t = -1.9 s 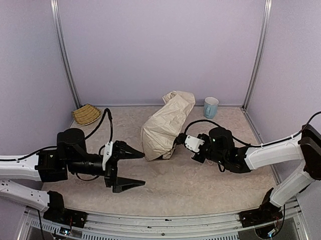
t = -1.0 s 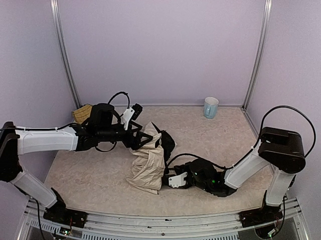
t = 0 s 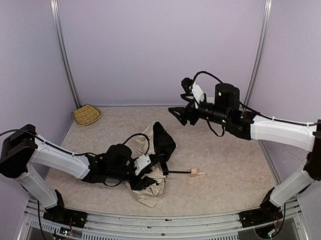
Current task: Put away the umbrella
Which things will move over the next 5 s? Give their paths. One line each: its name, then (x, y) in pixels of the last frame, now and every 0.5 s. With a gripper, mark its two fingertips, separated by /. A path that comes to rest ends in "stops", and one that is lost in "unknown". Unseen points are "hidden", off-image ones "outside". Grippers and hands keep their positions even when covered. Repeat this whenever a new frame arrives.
beige folding umbrella: (156, 165) (156, 166) (155, 168) (154, 170) (154, 174) (156, 175) (158, 176) (158, 176) (158, 175) (160, 169) (164, 137)
robot's left gripper: (152, 171)/(156, 182) (154, 174)/(158, 185) (154, 169)/(159, 187) (136, 131)/(146, 143) (157, 145)/(161, 150) (170, 170)/(171, 175) (161, 162)/(165, 177) (147, 140)/(154, 156) (133, 170)/(144, 176) (129, 183)/(140, 190) (118, 158)/(129, 170)
robot's right gripper: (168, 111)/(180, 97) (145, 132)/(154, 130) (154, 158)/(154, 158) (163, 176)/(163, 176) (165, 174)/(167, 168) (177, 162)/(181, 153) (169, 157)/(171, 156) (174, 159)/(180, 149) (178, 180)/(180, 172) (179, 173)/(179, 172) (185, 138)/(185, 136)

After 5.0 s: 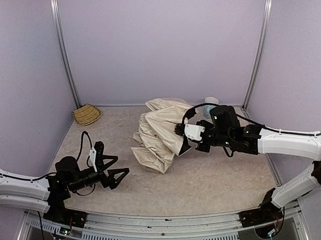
beige folding umbrella: (165, 134) (164, 131) (162, 145) (160, 160) (158, 174) (159, 176) (160, 176) (163, 173) (164, 173) (164, 173) (166, 174)
robot's left gripper: (118, 157)/(128, 169) (140, 148)/(146, 157) (150, 135)/(151, 136) (149, 140)/(152, 145) (115, 117)/(131, 119) (136, 157)/(144, 180) (150, 174)/(155, 197) (156, 181)/(158, 187) (159, 182)/(160, 186) (160, 183)/(160, 186) (162, 183)/(163, 187)
robot's right gripper: (185, 136)/(185, 135) (183, 131)/(183, 129) (183, 144)/(183, 142) (178, 178)/(177, 177) (177, 184)/(177, 183) (178, 187)/(178, 186) (176, 189)/(176, 188) (175, 186)/(175, 173) (172, 195)/(170, 169) (164, 194)/(162, 187) (165, 176)/(165, 176)

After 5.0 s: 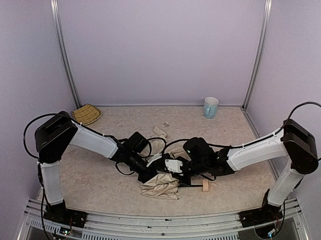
beige folding umbrella: (167, 174) (165, 172) (162, 168) (162, 167) (162, 167) (162, 167) (163, 166) (163, 164) stops
robot's left gripper: (162, 183)/(163, 187) (157, 176)/(157, 189) (143, 154)/(146, 176) (154, 172)/(156, 180) (155, 173)/(155, 174) (152, 152)/(152, 152) (150, 159)/(150, 159) (155, 159)/(155, 159) (155, 160)/(155, 160) (156, 161)/(156, 161) (144, 141)/(151, 149)
robot's right gripper: (165, 176)/(165, 176) (165, 184)/(165, 184) (166, 180)/(166, 180) (163, 176)/(163, 175) (173, 159)/(174, 148) (158, 161)/(159, 157) (164, 161)/(164, 160) (177, 141)/(181, 133) (169, 191)/(165, 168) (163, 176)/(160, 161) (163, 180)/(162, 173)

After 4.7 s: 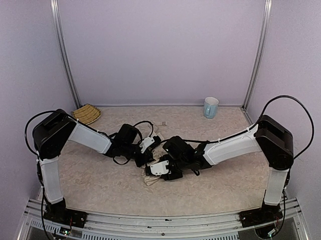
beige folding umbrella: (165, 162) (166, 165) (167, 168) (168, 171) (171, 169) (172, 167) (172, 166) (172, 166) (170, 165) (169, 166) (171, 169)
robot's left gripper: (156, 161)/(156, 161) (131, 119)/(140, 126) (137, 157)/(141, 175) (153, 171)/(154, 193) (163, 177)/(163, 184) (163, 178)/(163, 183) (163, 178)/(163, 181) (163, 178)/(163, 181) (160, 173)/(160, 182) (144, 152)/(147, 167) (151, 167)/(152, 186)
robot's right gripper: (162, 176)/(160, 165) (163, 183)/(163, 177) (162, 186)/(162, 183) (162, 186)/(162, 183) (167, 181)/(168, 177) (185, 162)/(189, 153) (173, 186)/(171, 168) (172, 179)/(170, 166) (170, 177)/(169, 171) (168, 178)/(168, 173) (165, 184)/(165, 181)

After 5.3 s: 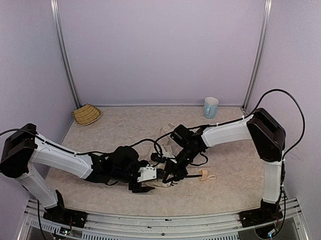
beige folding umbrella: (171, 170) (174, 169) (174, 168) (172, 169) (172, 171) (172, 172) (174, 172) (178, 171) stops
robot's left gripper: (153, 170)/(154, 187) (159, 174)/(159, 183) (160, 175)/(160, 183) (158, 176)/(159, 184) (156, 177)/(156, 185) (158, 179)/(158, 186) (160, 180)/(160, 187) (166, 182)/(166, 187) (166, 181)/(167, 185) (166, 181)/(167, 185) (164, 175)/(164, 184)
robot's right gripper: (165, 184)/(165, 181) (171, 181)/(171, 175) (186, 163)/(188, 158) (178, 175)/(178, 175) (175, 168)/(176, 168) (171, 168)/(171, 168) (164, 172)/(164, 172) (183, 144)/(186, 141) (181, 181)/(181, 163) (180, 186)/(179, 164) (176, 178)/(176, 171)

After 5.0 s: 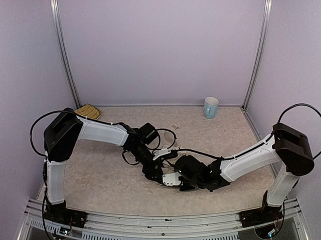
beige folding umbrella: (178, 173) (176, 174) (172, 175) (171, 178) (172, 178) (176, 175) stops
robot's left gripper: (164, 175)/(164, 184) (141, 147)/(149, 164) (134, 149)/(140, 168) (152, 168)/(152, 193) (158, 176)/(157, 185) (165, 175)/(164, 183) (165, 176)/(164, 182) (164, 177)/(164, 183) (164, 178)/(163, 183) (153, 169)/(153, 182) (142, 157)/(143, 183)
robot's right gripper: (176, 178)/(176, 171) (174, 181)/(174, 175) (169, 185)/(169, 180) (166, 189)/(165, 186) (166, 187)/(166, 183) (179, 177)/(181, 168) (185, 171)/(189, 154) (174, 186)/(173, 166) (172, 182)/(172, 171) (171, 182)/(170, 172) (171, 183)/(171, 175)

